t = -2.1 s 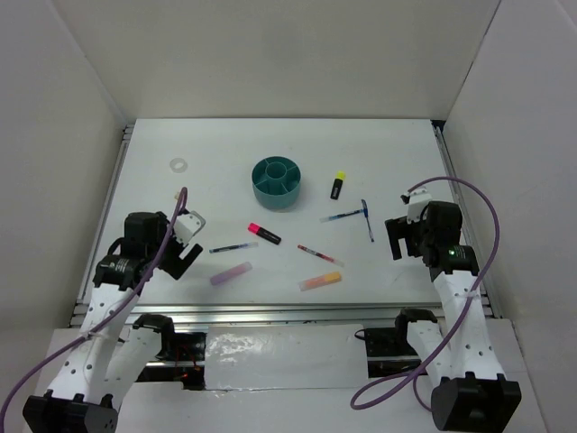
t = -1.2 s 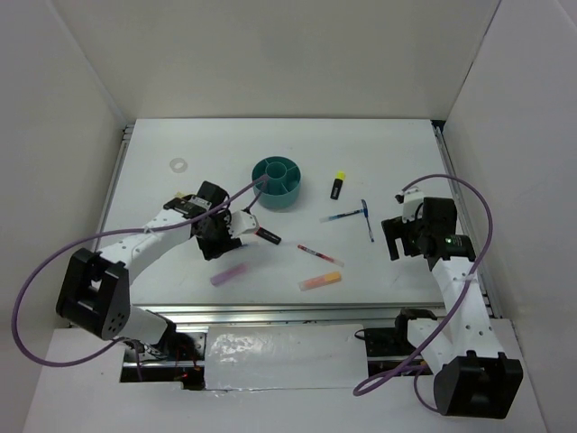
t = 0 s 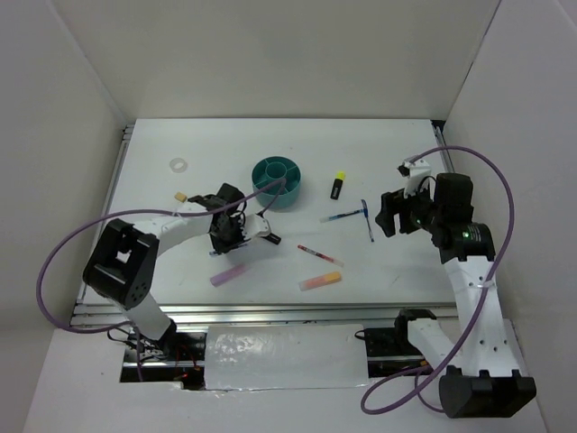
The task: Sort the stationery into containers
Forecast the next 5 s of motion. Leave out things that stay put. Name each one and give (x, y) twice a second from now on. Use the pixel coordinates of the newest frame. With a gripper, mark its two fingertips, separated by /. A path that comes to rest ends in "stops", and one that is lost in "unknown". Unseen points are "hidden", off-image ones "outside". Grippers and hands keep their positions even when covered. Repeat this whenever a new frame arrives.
blue pen with clear cap: (233, 248) (255, 218) (271, 197) (275, 196) (277, 187) (281, 153) (292, 165) (290, 156) (286, 158) (282, 168) (283, 168)
robot's left gripper: (227, 249)/(227, 250) (251, 200)/(252, 202) (265, 202)/(266, 204) (269, 202)/(270, 204) (271, 201)/(272, 203) (230, 179)/(252, 199) (208, 180)/(232, 195) (209, 187)/(232, 201) (211, 187)/(234, 200) (219, 187)/(239, 199) (231, 187)/(248, 200)
robot's right gripper: (376, 218)/(399, 209) (343, 179)/(359, 178) (309, 177)/(321, 178) (287, 180)/(296, 181) (285, 183)/(287, 183) (297, 123)/(299, 122) (289, 159)/(291, 158) (293, 147)/(295, 146) (274, 153)/(276, 152) (268, 167)/(279, 156) (313, 192)/(320, 186)

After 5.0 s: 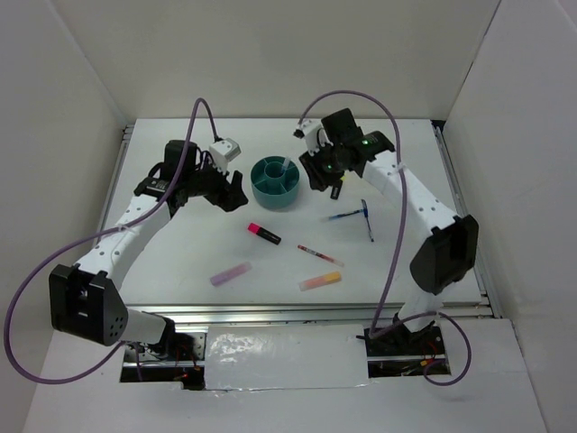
red pen: (321, 255) (321, 255) (321, 255) (319, 250) (318, 236) (314, 234) (310, 235) (306, 239) hidden hidden (271, 154)
robot's left gripper: (231, 187)/(248, 200) (239, 193)/(256, 209) (242, 194)/(259, 211) (242, 195)/(257, 214) (272, 213)/(271, 243) (307, 254)/(294, 270) (319, 254)/(304, 267) (317, 257)/(312, 261) (324, 268)/(321, 271) (329, 198)/(330, 204) (278, 134)/(281, 137)
robot's right gripper: (311, 188)/(318, 181) (338, 249)/(343, 244) (319, 256)/(323, 251) (313, 252)/(313, 252) (311, 234)/(311, 234) (312, 230)/(312, 230) (309, 232)/(309, 232) (305, 236)/(305, 236) (301, 229)/(321, 232) (353, 192)/(371, 196) (360, 208)/(378, 211)

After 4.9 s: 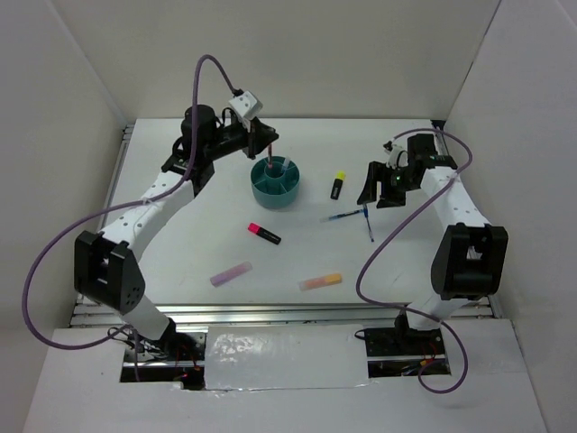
red pen: (270, 153) (274, 156) (275, 161) (276, 166) stops
slim blue ballpoint pen: (368, 220) (368, 220) (368, 220) (368, 220) (369, 220) (370, 219) (372, 220) (374, 221) (371, 217) (360, 196) (330, 145)
robot's left gripper: (277, 132)/(280, 135) (279, 134)/(281, 137) (280, 139)/(282, 141) (276, 136)/(288, 147) (257, 122)/(270, 135) (239, 124)/(254, 137) (237, 125)/(254, 140) (237, 130)/(254, 145) (236, 134)/(253, 149) (235, 132)/(252, 147) (226, 133)/(244, 147)
robot's right gripper: (359, 202)/(376, 206) (365, 208)/(381, 210) (366, 204)/(380, 206) (356, 197)/(369, 197) (363, 206)/(369, 206) (367, 200)/(367, 200) (362, 199)/(370, 198) (367, 210)/(372, 209) (368, 211)/(370, 211) (358, 185)/(360, 185) (331, 133)/(333, 132)

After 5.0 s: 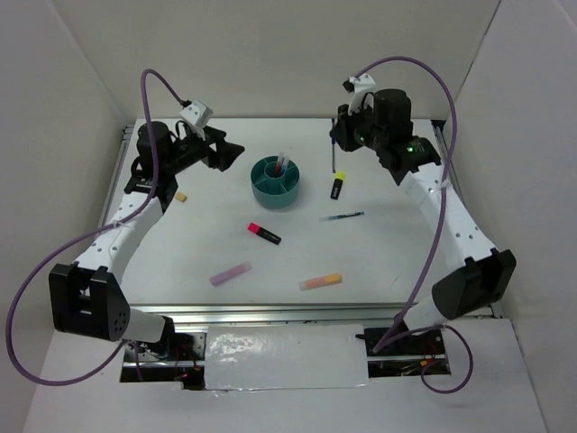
slim blue ballpoint pen: (334, 146) (280, 136) (276, 144) (275, 155) (278, 166) (279, 170) hidden hidden (279, 170) (279, 170) hidden
blue pen with clear cap: (343, 216) (343, 216) (343, 216) (343, 216) (343, 216) (343, 216) (343, 216) (343, 216) (343, 216) (347, 210) (328, 168)
robot's left gripper: (226, 133)/(244, 147) (210, 137)/(229, 148) (198, 133)/(217, 142) (198, 132)/(217, 142) (202, 136)/(221, 146) (297, 124)/(306, 142) (323, 207)/(327, 222) (319, 213)/(323, 226) (328, 215)/(331, 225) (337, 227)/(338, 230) (306, 161)/(309, 162)
robot's right gripper: (331, 133)/(333, 132) (278, 118)/(280, 117) (276, 124)/(278, 123) (275, 137)/(277, 136) (270, 149)/(285, 145) (376, 126)/(397, 125) (400, 182)/(419, 184) (400, 188)/(418, 188) (410, 194)/(429, 194) (412, 193)/(432, 192) (400, 192)/(421, 181)

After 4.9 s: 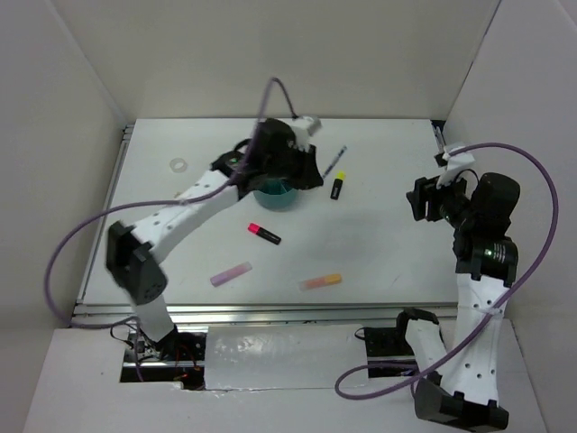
blue pen with clear cap: (332, 165) (315, 180) (304, 194) (307, 203) (310, 212) (313, 213) (313, 213) (314, 212) (309, 199) (285, 134) (265, 153)
robot's left gripper: (319, 181)/(322, 182) (293, 182)/(295, 179) (301, 208)/(303, 205) (302, 218)/(305, 215) (305, 224)/(307, 221) (308, 226)/(311, 224) (307, 228)/(310, 226) (299, 233)/(319, 219) (239, 164)/(254, 149) (196, 165)/(209, 159) (190, 167)/(206, 171)
robot's right gripper: (408, 193)/(429, 185) (344, 219)/(354, 198) (310, 234)/(312, 223) (305, 237)/(306, 230) (303, 236)/(304, 229) (301, 238)/(301, 232) (301, 235)/(301, 231) (300, 233)/(299, 231) (298, 200)/(300, 197) (284, 110)/(287, 109) (265, 133)/(268, 132)

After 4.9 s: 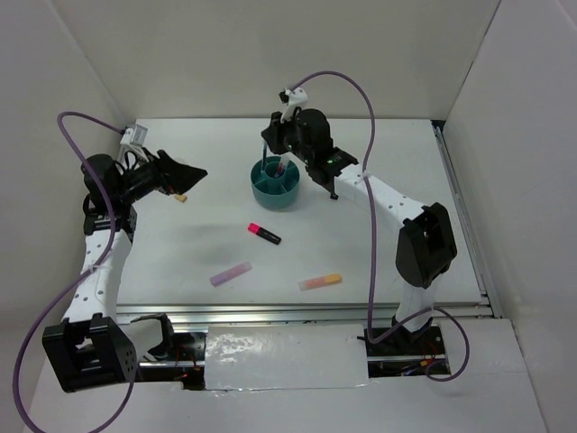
blue pen with clear cap: (264, 153) (270, 152) (275, 158) (278, 162) stops
purple highlighter: (231, 273) (231, 273) (231, 273) (231, 273) (231, 273) (231, 273) (230, 255) (234, 236) (243, 233) (243, 237) (244, 238)
robot's left gripper: (190, 166)/(206, 170) (194, 176)/(210, 181) (194, 184)/(212, 191) (220, 233)/(229, 251) (215, 260)/(220, 277) (234, 266)/(240, 279) (241, 261)/(244, 264) (240, 211)/(243, 209) (247, 224)/(247, 221) (249, 228)/(249, 224) (248, 237)/(250, 217)
robot's right gripper: (264, 132)/(267, 131) (270, 130)/(273, 129) (269, 137)/(279, 134) (278, 125)/(292, 120) (322, 175)/(333, 166) (334, 200)/(345, 190) (336, 207)/(348, 193) (288, 245)/(291, 221) (251, 261)/(249, 242) (240, 258)/(239, 241) (236, 244)/(236, 238)

